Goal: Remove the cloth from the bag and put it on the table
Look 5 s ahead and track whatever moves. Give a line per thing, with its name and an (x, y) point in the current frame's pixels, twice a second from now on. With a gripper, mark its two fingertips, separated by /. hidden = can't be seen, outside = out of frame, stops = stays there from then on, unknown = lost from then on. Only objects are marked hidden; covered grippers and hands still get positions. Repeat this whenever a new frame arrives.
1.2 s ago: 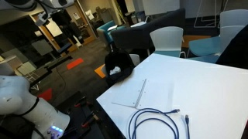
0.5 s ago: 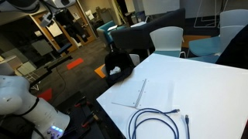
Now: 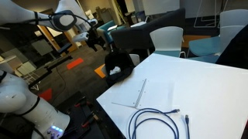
light grey cloth: (115, 71) (115, 71) (115, 71) (115, 71) (115, 71) (115, 71) (115, 71) (115, 70) (117, 66) (122, 57) (129, 51)
gripper: (105, 49)/(97, 51) (108, 54)/(100, 55) (111, 57)/(103, 57) (116, 63)/(108, 64) (118, 68)/(110, 69) (120, 69)/(114, 70) (119, 69)/(117, 69) (116, 67)/(116, 67) (117, 57)/(116, 57) (118, 42)/(117, 42) (123, 25)/(122, 25)

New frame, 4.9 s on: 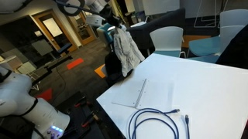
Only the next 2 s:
light grey cloth: (127, 51) (135, 51) (145, 51) (145, 59) (146, 66)
gripper: (121, 28)/(120, 28) (131, 27)/(130, 27) (139, 32)/(139, 32) (143, 48)/(142, 47) (142, 63)/(140, 62)

